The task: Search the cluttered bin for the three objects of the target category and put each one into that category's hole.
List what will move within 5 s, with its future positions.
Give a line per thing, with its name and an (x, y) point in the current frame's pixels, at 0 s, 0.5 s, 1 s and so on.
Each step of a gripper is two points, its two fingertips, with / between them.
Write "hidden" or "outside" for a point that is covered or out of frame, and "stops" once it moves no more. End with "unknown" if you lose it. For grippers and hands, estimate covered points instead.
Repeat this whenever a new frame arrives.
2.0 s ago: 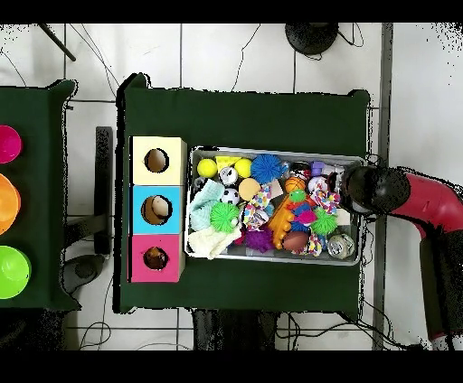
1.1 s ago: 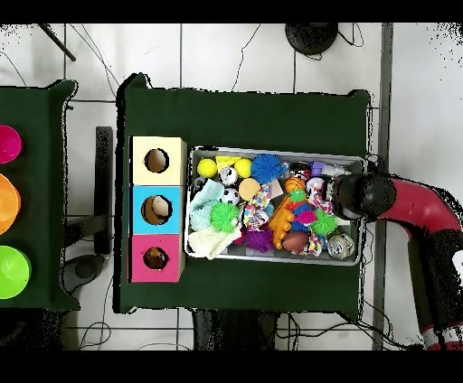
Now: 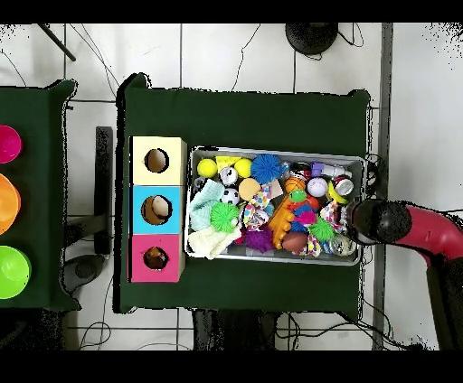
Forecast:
polka-dot cloth: (331, 215) (328, 213) (323, 208) (322, 204) (322, 202) (322, 202) (322, 202) (320, 208) (318, 220) (318, 226) hidden
gripper: (339, 215)/(352, 217) (335, 213)/(348, 214) (331, 207)/(345, 207) (333, 193)/(346, 194) (331, 192)/(343, 193) (331, 192)/(343, 193) (331, 193)/(341, 193) (326, 200)/(334, 200) (329, 208)/(337, 209) (320, 209)/(329, 209) (295, 208)/(303, 207)

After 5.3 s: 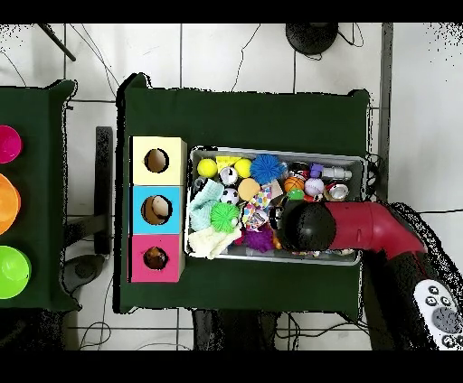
gripper: (287, 213)/(295, 212) (268, 224)/(276, 223) (250, 232)/(258, 230) (237, 241)/(245, 239) (239, 245)/(247, 244) (229, 236)/(237, 235) (224, 220)/(232, 219) (222, 215)/(236, 214) (224, 216)/(238, 215) (254, 212)/(269, 213) (294, 194)/(309, 197)

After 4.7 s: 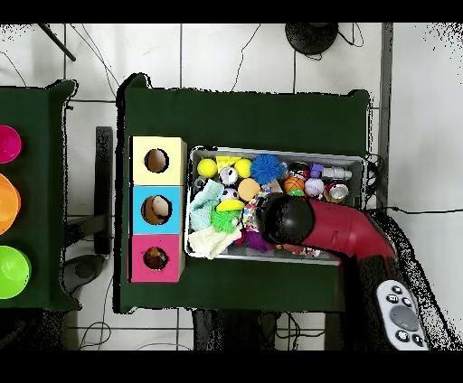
yellow toy banana: (230, 206) (230, 206) (230, 206) (230, 206) (230, 206) (227, 206) (216, 208) (210, 210) stops
polka-dot cloth: (257, 207) (257, 207) (257, 207) (257, 207) (257, 207) hidden hidden hidden hidden (255, 226) (253, 226)
white baseball: (314, 187) hidden hidden hidden (314, 187) (313, 187) (313, 186) (313, 186) (314, 186) (319, 185) (323, 185)
gripper: (272, 206)/(287, 208) (303, 186)/(318, 189) (302, 177)/(317, 179) (295, 183)/(309, 184) (286, 185)/(299, 186) (267, 192)/(280, 191) (228, 213)/(241, 211) (227, 220)/(241, 219) (265, 218)/(278, 220) (292, 211)/(305, 214) (300, 199)/(313, 202)

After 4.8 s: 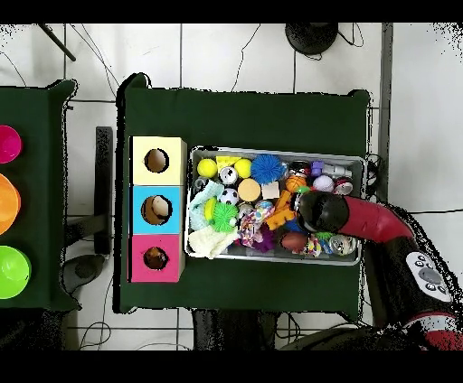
polka-dot cloth: (253, 225) (251, 227) (251, 225) (243, 230) (240, 231) (246, 232) (248, 227) stops
long orange toy brick: (281, 212) (280, 213) (275, 218) (272, 225) (271, 228) (270, 227) (275, 225) stops
brown toy football: (294, 241) (286, 244) (283, 244) hidden hidden hidden (283, 245) stops
gripper: (299, 202)/(311, 204) (300, 198)/(313, 201) (282, 201)/(295, 202) (263, 214)/(277, 214) (253, 218)/(267, 219) (269, 220)/(282, 221) (302, 214)/(315, 217) (312, 205)/(325, 209) (312, 201)/(325, 204) (326, 207)/(340, 211) (320, 216)/(335, 220)

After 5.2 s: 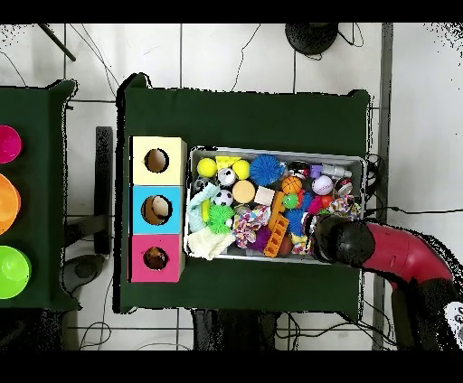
blue spiky ball: (296, 220) (295, 220) (295, 218) (295, 218) (295, 216) (296, 215) (297, 215) (298, 216) (301, 217) (306, 213) (305, 205)
gripper: (314, 222)/(329, 225) (304, 233)/(318, 236) (295, 233)/(308, 235) (287, 236)/(300, 238) (287, 231)/(300, 232) (292, 227)/(305, 229) (297, 227)/(309, 229) (300, 227)/(308, 229) (308, 229)/(308, 229) (316, 229)/(316, 229) (311, 222)/(311, 222)

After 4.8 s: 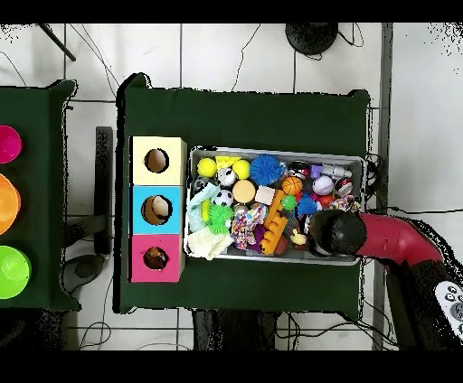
blue spiky ball: (308, 207) (296, 200) (276, 193) (238, 197) (229, 202) (246, 200) (242, 188) stops
gripper: (315, 226)/(315, 226) (304, 217)/(304, 217) (284, 205)/(284, 205) (244, 212)/(244, 212) (235, 216)/(235, 216) (252, 219)/(259, 219) (256, 221)/(271, 222) (263, 220)/(277, 221) (297, 226)/(312, 229) (330, 221)/(345, 226) (335, 226)/(350, 230)

